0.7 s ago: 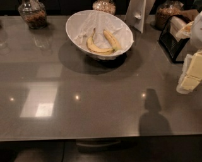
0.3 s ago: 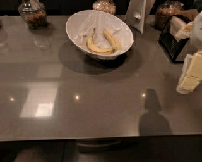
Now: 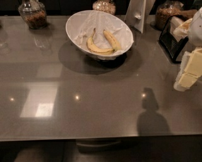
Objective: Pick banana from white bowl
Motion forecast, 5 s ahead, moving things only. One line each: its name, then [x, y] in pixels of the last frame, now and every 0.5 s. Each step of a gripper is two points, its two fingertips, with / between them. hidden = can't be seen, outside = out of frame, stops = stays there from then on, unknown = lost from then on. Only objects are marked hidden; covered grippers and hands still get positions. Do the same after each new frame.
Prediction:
robot gripper: [178, 88]/[174, 33] [156, 74]/[156, 24] [140, 63]/[143, 21] [129, 57]/[136, 20] [122, 55]/[132, 20] [112, 50]/[121, 22] [103, 45]/[110, 25] [96, 43]/[100, 29] [92, 46]/[96, 34] [92, 50]/[96, 39] [92, 52]/[96, 40]

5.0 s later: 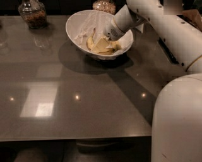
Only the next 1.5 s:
robot gripper: [92, 52]/[96, 40] [94, 52]/[97, 43] [95, 52]/[98, 45] [97, 52]/[99, 46]

